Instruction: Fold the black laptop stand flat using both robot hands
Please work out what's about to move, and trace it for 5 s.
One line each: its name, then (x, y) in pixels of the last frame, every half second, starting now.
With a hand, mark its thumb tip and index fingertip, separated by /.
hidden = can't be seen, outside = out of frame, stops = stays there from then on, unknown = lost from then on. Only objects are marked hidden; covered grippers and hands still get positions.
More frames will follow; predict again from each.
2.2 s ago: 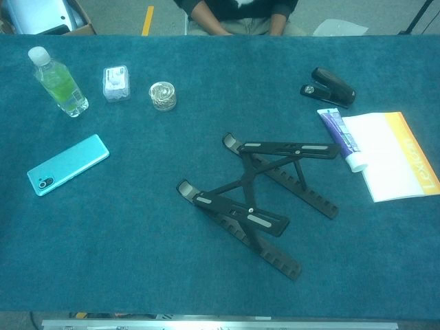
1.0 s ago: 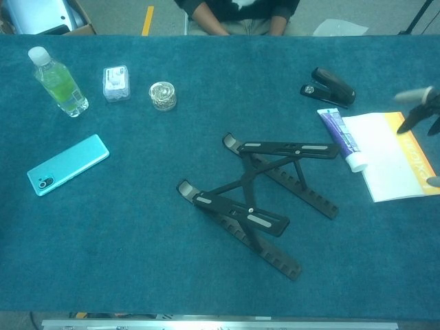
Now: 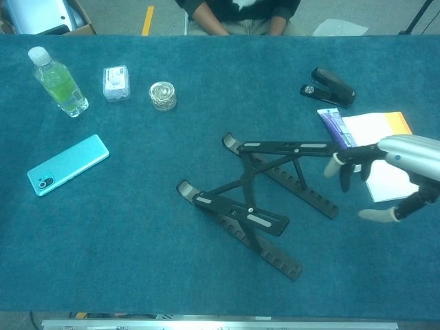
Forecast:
black laptop stand: (258, 197) (253, 188) (245, 178) (236, 170) (231, 166) stops
right robot hand: (360, 214)/(326, 175) (315, 195)/(283, 158) (277, 172)/(249, 136) (248, 156)/(223, 121) (238, 147)/(215, 112) (242, 148)/(219, 113) (263, 168)/(239, 133) (255, 173)/(233, 143) (251, 169)/(231, 140) (250, 169)/(223, 133) (234, 205)/(197, 165)

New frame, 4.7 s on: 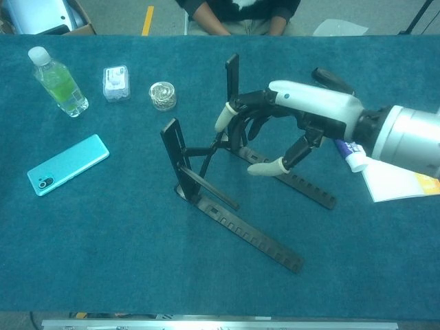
right robot hand: (249, 170)/(217, 131) (224, 229)/(183, 187) (201, 242)/(167, 205) (196, 236)/(169, 203) (194, 228)/(173, 200) (227, 212)/(204, 182) (260, 178)/(240, 149) (254, 164)/(238, 138) (252, 153)/(237, 127) (280, 122)/(261, 90) (295, 89)/(277, 46)

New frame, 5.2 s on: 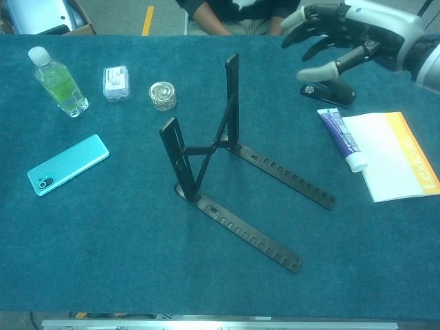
black laptop stand: (230, 165) (230, 165) (234, 168) (249, 187) (256, 197) stops
left robot hand: outside outside outside outside outside (0, 141)/(12, 82) (39, 169)/(64, 113) (76, 188)/(112, 135) (89, 186)/(126, 134) (65, 169)/(97, 113) (57, 171)/(88, 113)
right robot hand: (298, 76)/(282, 26) (246, 74)/(231, 28) (250, 99)/(230, 50) (287, 106)/(259, 54) (304, 136)/(267, 75) (313, 155)/(273, 87) (326, 143)/(290, 73) (325, 157)/(286, 92) (312, 187)/(263, 132) (279, 195)/(224, 141) (271, 197)/(221, 148)

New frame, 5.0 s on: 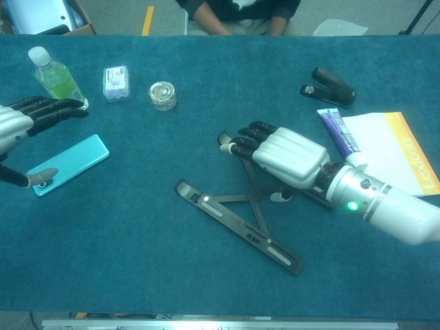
black laptop stand: (256, 197) (251, 194) (241, 188) (225, 173) stops
left robot hand: (57, 171)/(88, 113) (51, 168)/(81, 111) (47, 166)/(76, 109) (47, 166)/(76, 109) (92, 185)/(128, 133) (138, 197)/(177, 153) (155, 198)/(193, 157) (162, 198)/(199, 159) (168, 198)/(203, 159) (176, 200)/(209, 161) (183, 199)/(216, 158)
right robot hand: (271, 197)/(221, 148) (260, 194)/(211, 144) (247, 187)/(201, 136) (229, 168)/(189, 114) (243, 159)/(216, 101) (260, 153)/(241, 102) (260, 160)/(239, 112) (258, 164)/(237, 118) (258, 169)/(237, 123) (258, 171)/(238, 125) (256, 172)/(236, 127)

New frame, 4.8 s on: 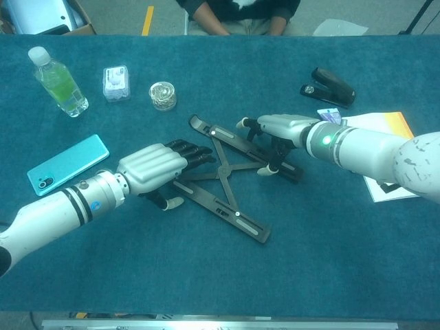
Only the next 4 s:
black laptop stand: (225, 173) (225, 174) (223, 176) (222, 178) (219, 180) (216, 181) stops
left robot hand: (183, 200)/(215, 160) (184, 196)/(216, 155) (185, 192)/(217, 151) (187, 189)/(217, 147) (189, 187)/(217, 146) (187, 184)/(215, 142) (176, 171)/(203, 129) (139, 147)/(159, 99) (94, 123)/(106, 67)
right robot hand: (258, 172)/(237, 126) (254, 173)/(233, 128) (250, 177)/(228, 131) (245, 183)/(221, 137) (237, 190)/(212, 141) (234, 192)/(209, 141) (243, 178)/(218, 126) (268, 154)/(245, 96) (297, 129)/(277, 65)

